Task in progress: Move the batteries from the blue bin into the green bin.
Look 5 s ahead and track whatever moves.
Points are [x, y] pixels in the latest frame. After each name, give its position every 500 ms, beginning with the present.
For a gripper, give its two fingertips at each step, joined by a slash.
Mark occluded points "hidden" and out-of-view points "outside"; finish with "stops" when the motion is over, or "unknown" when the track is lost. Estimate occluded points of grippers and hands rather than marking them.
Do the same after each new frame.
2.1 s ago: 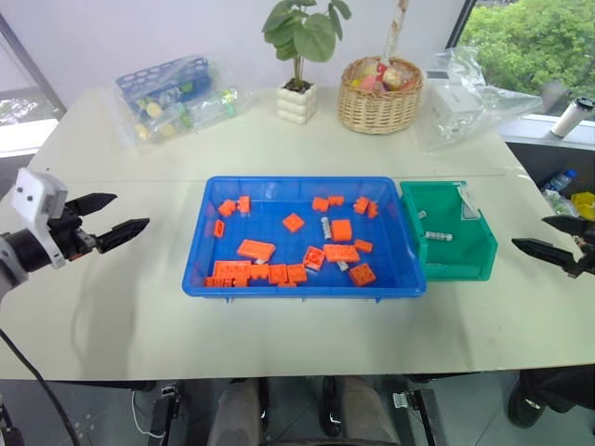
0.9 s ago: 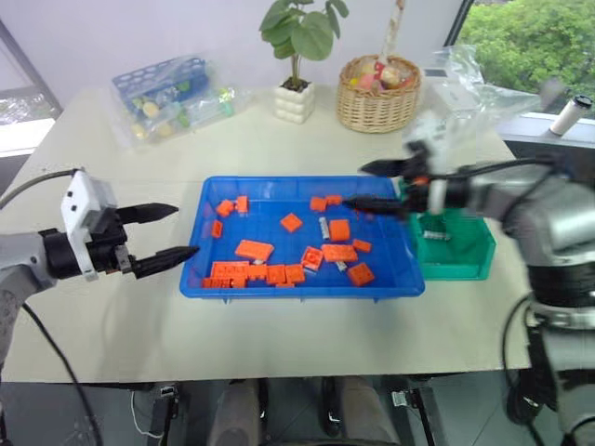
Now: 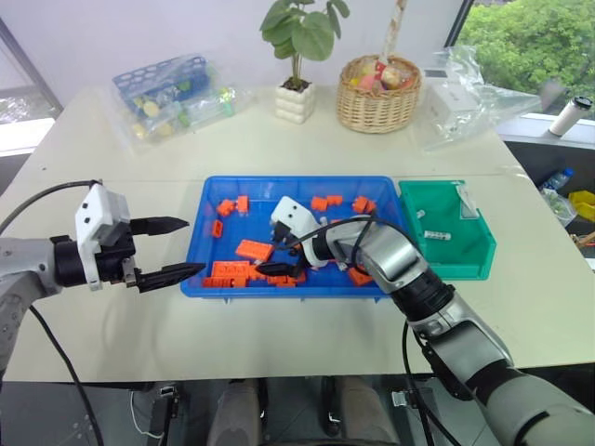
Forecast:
white battery: [261, 257] [261, 257] [261, 257] [261, 257] [263, 254] [271, 239] [436, 188] hidden hidden hidden hidden
white battery: [438, 236] [438, 236] [438, 236] [438, 236] [438, 236] [438, 236] [438, 236] hidden [454, 255] stops
long orange brick: [255, 250] [249, 233] [243, 224] stops
left gripper: [190, 224]/[206, 266] [189, 214]/[207, 256] [193, 217]/[211, 259] [196, 218]/[214, 261] [201, 222]/[219, 265] [215, 226]/[230, 270] [224, 218]/[238, 260] [232, 218]/[245, 260] stops
right gripper: [272, 240]/[255, 269] [268, 230]/[255, 244] [261, 223]/[255, 246] [260, 226]/[262, 258] [261, 230]/[265, 262] [274, 235]/[269, 242] [440, 190]/[433, 197] [410, 209]/[386, 228] [359, 225]/[347, 255] [346, 230]/[342, 262] [344, 233]/[343, 260]

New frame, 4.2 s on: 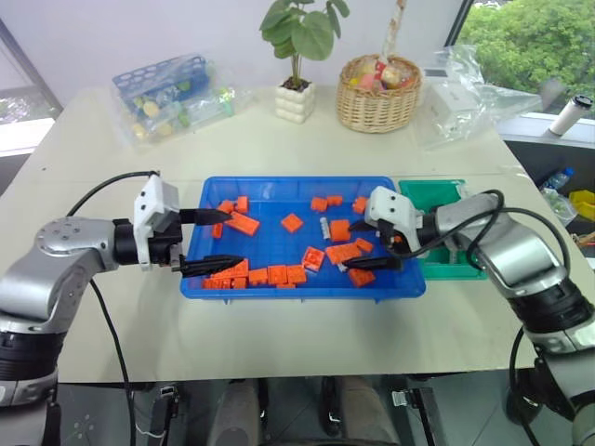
white battery: hidden hidden hidden hidden hidden hidden hidden hidden [446, 225] [448, 226] [447, 237]
white battery: [339, 261] [338, 261] [337, 262] [336, 262] [336, 262] [336, 262] [336, 262] [335, 261] [339, 256] [401, 227] [443, 218]
long orange brick: [344, 253] [343, 250] [343, 248] [337, 244] stops
left gripper: [232, 216]/[244, 258] [232, 216]/[244, 259] [232, 215]/[244, 260] [232, 215]/[244, 260] [232, 212]/[244, 257] [231, 211]/[243, 256] [237, 212]/[248, 256] [238, 208]/[249, 254] [243, 211]/[253, 256] [252, 209]/[260, 254] [258, 206]/[265, 252]
right gripper: [347, 229]/[341, 264] [345, 232]/[342, 261] [343, 235]/[343, 259] [335, 233]/[339, 252] [338, 222]/[337, 245] [341, 215]/[333, 236] [340, 243]/[331, 252] [333, 259]/[324, 268] [338, 253]/[332, 260] [401, 226]/[395, 231] [393, 193]/[379, 204]

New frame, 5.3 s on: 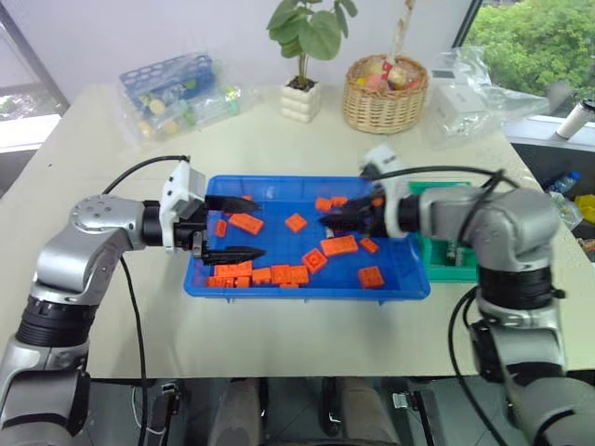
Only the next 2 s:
white battery: [325, 228] [325, 227] [325, 227] [331, 203] [442, 222]
right gripper: [338, 206]/[318, 220] [329, 217]/[314, 227] [320, 228]/[311, 233] [333, 200]/[327, 205] [439, 216]/[429, 220]

